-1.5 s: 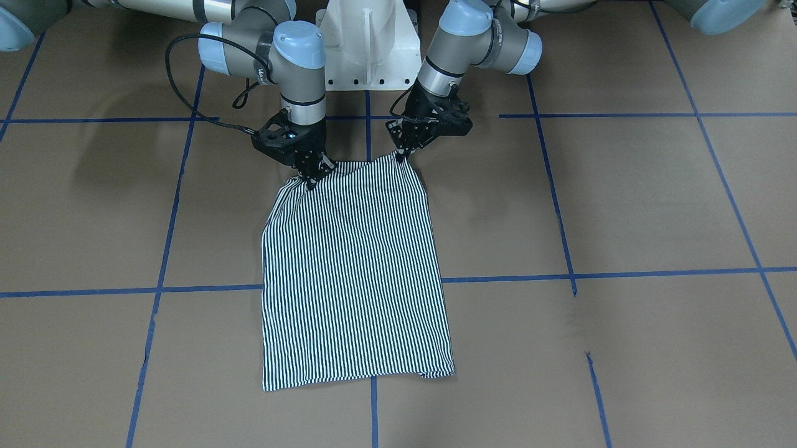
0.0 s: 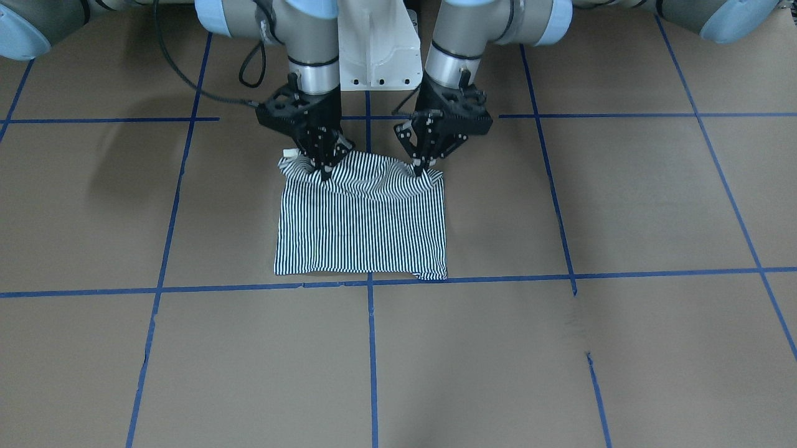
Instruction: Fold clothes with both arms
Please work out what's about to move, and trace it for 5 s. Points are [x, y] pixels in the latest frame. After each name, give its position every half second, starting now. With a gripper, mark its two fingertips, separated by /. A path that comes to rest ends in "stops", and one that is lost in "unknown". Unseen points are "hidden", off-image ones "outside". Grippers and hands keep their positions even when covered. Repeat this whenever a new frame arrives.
striped shirt: [361, 218] [360, 226] [360, 231] stops
robot's left gripper: [419, 174]/[418, 174] [421, 226]/[420, 226] [431, 240]/[425, 240] [480, 250]/[441, 244] [505, 250]/[458, 241] [505, 250]/[458, 240] [502, 247]/[455, 238] [495, 244]/[450, 237] [453, 234]/[411, 231] [455, 250]/[413, 251] [509, 303]/[463, 305]
robot's right gripper: [326, 178]/[324, 177] [336, 236]/[333, 235] [330, 254]/[327, 252] [357, 248]/[326, 239] [376, 217]/[333, 208] [370, 214]/[328, 207] [342, 263]/[298, 252] [286, 331]/[237, 319] [282, 327]/[230, 320] [277, 319]/[225, 313] [273, 319]/[220, 313]

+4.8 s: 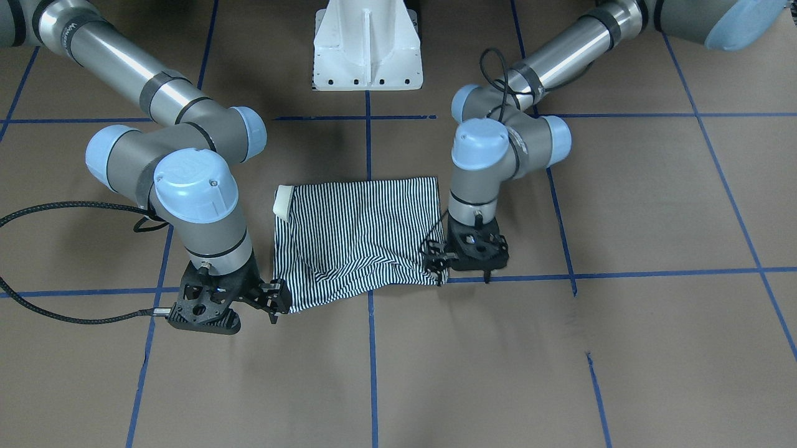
robot's left gripper: [483, 280]/[439, 282] [522, 307]/[474, 307] [587, 264]/[533, 253] [771, 247]/[707, 230] outside/[791, 222] outside outside outside outside outside outside
robot's right gripper: [274, 320]/[221, 314] [263, 317]/[210, 311] [156, 294]/[97, 297] outside outside outside outside outside outside stops

